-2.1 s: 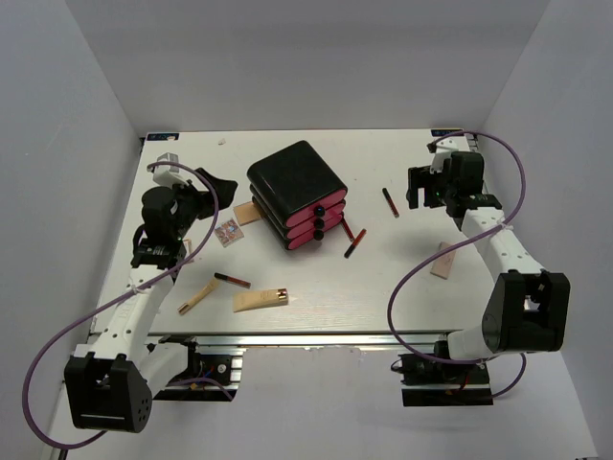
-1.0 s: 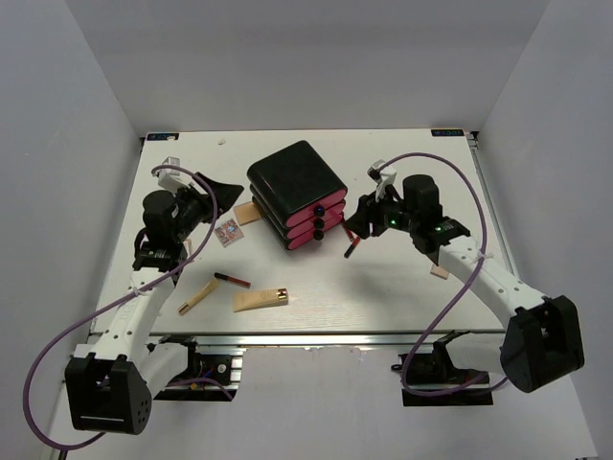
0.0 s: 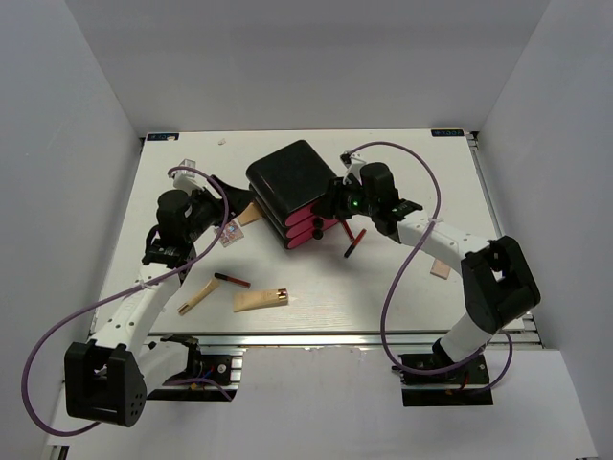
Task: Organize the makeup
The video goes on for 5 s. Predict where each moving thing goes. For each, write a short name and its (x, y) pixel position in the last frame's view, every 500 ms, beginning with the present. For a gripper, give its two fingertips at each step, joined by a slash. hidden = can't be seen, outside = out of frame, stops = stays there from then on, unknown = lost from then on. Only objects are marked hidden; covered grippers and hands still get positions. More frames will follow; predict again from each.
robot's left gripper: (241, 201)/(255, 193) (241, 203)/(255, 195) (244, 212)/(255, 208) (236, 226)/(252, 220) (218, 243)/(237, 231) (218, 246)/(238, 234) (220, 240)/(239, 229) (236, 163)/(258, 158) (256, 125)/(278, 128) (276, 133)/(291, 138) (277, 137)/(291, 142)
robot's right gripper: (313, 209)/(320, 208) (329, 230)/(336, 228) (324, 246)/(341, 235) (342, 295)/(339, 266) (318, 312)/(306, 287) (323, 293)/(319, 264) (324, 277)/(322, 248) (343, 288)/(343, 277) (361, 270)/(362, 263) (354, 258)/(354, 251) (340, 220)/(341, 213)

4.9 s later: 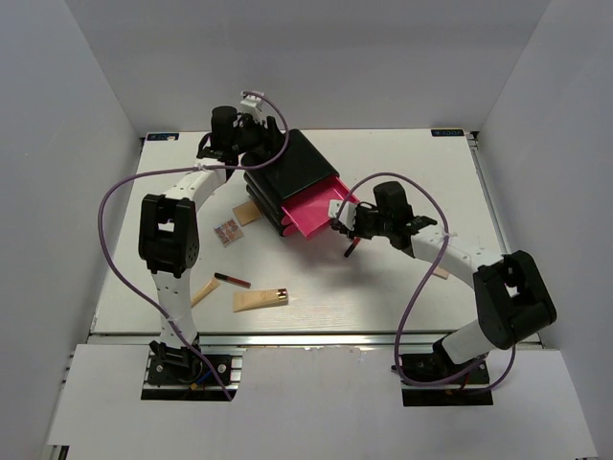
large beige tube: (261, 300) (261, 300) (261, 300) (261, 300) (282, 307) (299, 261) (310, 200) (315, 197) (316, 208) stops
robot's left gripper: (277, 137)/(291, 142) (263, 132)/(281, 134) (203, 110)/(224, 103) (183, 222)/(207, 211) (197, 249)/(205, 238) (208, 288)/(207, 261) (218, 302)/(216, 276) (218, 308)/(215, 282) (209, 300)/(207, 274) (205, 305)/(203, 283) (203, 290)/(202, 289)
robot's right gripper: (342, 227)/(343, 220) (352, 237)/(354, 221) (320, 299)/(309, 270) (282, 311)/(275, 284) (273, 300)/(271, 289) (317, 264)/(314, 252) (327, 190)/(326, 178) (328, 189)/(325, 172) (329, 184)/(328, 169) (339, 192)/(343, 181) (349, 202)/(352, 191)

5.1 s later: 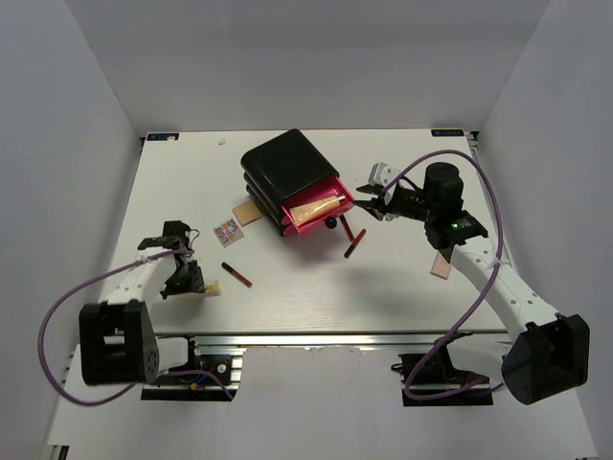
slim beige tube: (198, 289) (239, 183) hidden hidden (311, 202) (311, 202) (311, 202) (310, 201) hidden hidden hidden
robot's left gripper: (201, 289)/(201, 288) (254, 199)/(255, 198) (328, 182)/(329, 183) (307, 180)/(323, 197) (296, 144)/(296, 144) (231, 113)/(255, 107) (234, 124)/(257, 121) (262, 155)/(276, 151) (262, 153)/(277, 151) (260, 152)/(276, 146) (253, 142)/(269, 134)
robot's right gripper: (352, 200)/(356, 189) (358, 201)/(363, 192) (362, 213)/(368, 203) (362, 216)/(368, 205) (360, 235)/(361, 230) (353, 240)/(353, 240) (344, 232)/(344, 232) (333, 221)/(333, 221) (317, 200)/(318, 199) (319, 213)/(325, 200) (312, 214)/(326, 205)

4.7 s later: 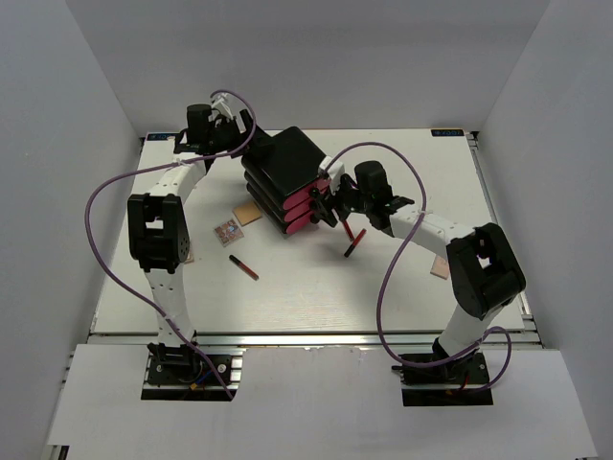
square compact with white label: (180, 252) (180, 252) (180, 252) (180, 252) (180, 252) (180, 252) (180, 252) (201, 237) (235, 212) (259, 195) hidden
robot's left gripper: (256, 147)/(273, 141) (253, 142)/(269, 134) (253, 147)/(269, 140) (253, 146)/(269, 138) (238, 141)/(256, 132) (179, 167)/(191, 148) (178, 265)/(182, 239) (183, 257)/(184, 235) (207, 241)/(219, 220) (279, 210)/(302, 203) (308, 203)/(332, 192)
robot's right gripper: (315, 213)/(326, 198) (310, 212)/(324, 205) (309, 211)/(316, 209) (321, 225)/(327, 222) (322, 236)/(337, 227) (351, 258)/(362, 241) (374, 256)/(388, 238) (383, 250)/(399, 235) (393, 238)/(410, 225) (399, 229)/(416, 217) (405, 225)/(423, 214)

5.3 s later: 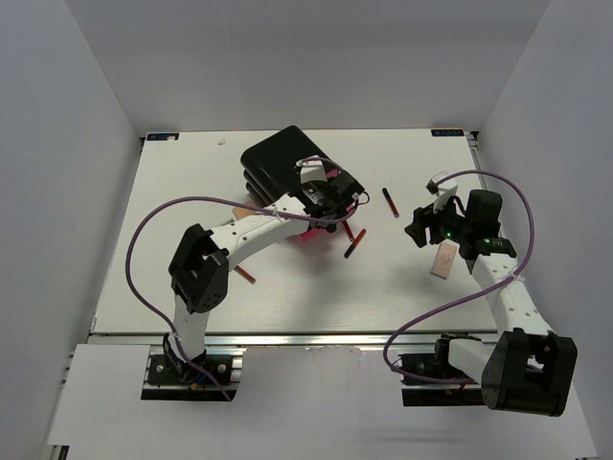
pink rectangular palette: (443, 261) (443, 261) (443, 261) (443, 261) (443, 261) (439, 257) (413, 230) (356, 197) (335, 185) (336, 189) (330, 207)
robot's left gripper: (306, 217)/(330, 209) (303, 216)/(327, 208) (300, 217)/(330, 208) (288, 192)/(320, 180) (208, 208)/(234, 189) (205, 218)/(230, 199) (202, 221)/(227, 201) (202, 224)/(227, 204) stops
robot's right gripper: (406, 228)/(424, 217) (405, 228)/(423, 217) (405, 229)/(423, 218) (419, 238)/(443, 229) (433, 252)/(459, 254) (435, 259)/(450, 263) (404, 225)/(417, 221) (341, 196)/(352, 187) (331, 192)/(342, 183) (332, 197)/(343, 188) (330, 201)/(346, 189)

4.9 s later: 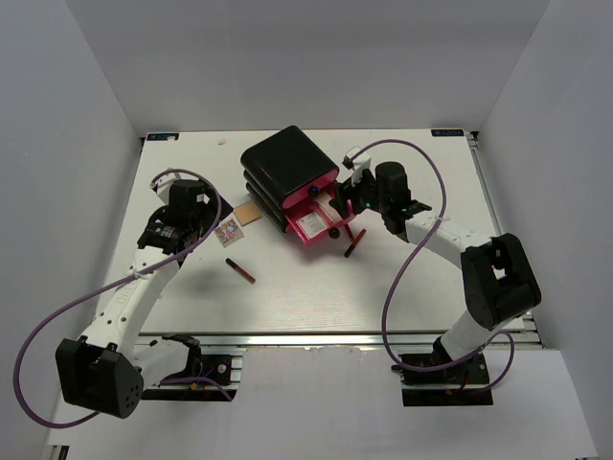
multicolor eyeshadow palette: (228, 232) (228, 232) (228, 232) (226, 234) (238, 222) (265, 195) hidden (312, 221) stops
robot's left gripper: (201, 226)/(225, 206) (216, 226)/(229, 216) (215, 240)/(241, 228) (218, 238)/(237, 229) (211, 229)/(231, 218) (285, 213)/(307, 218) (301, 202)/(321, 214) (301, 200)/(322, 212) (299, 195)/(326, 208) (212, 177)/(237, 160) (222, 223)/(245, 210)
robot's right gripper: (330, 202)/(346, 189) (342, 191)/(348, 184) (353, 210)/(364, 197) (355, 209)/(366, 197) (357, 208)/(369, 195) (358, 208)/(370, 195) (362, 213)/(375, 200) (366, 213)/(378, 201) (366, 214)/(379, 201) (364, 217)/(377, 203) (365, 221)/(378, 207)

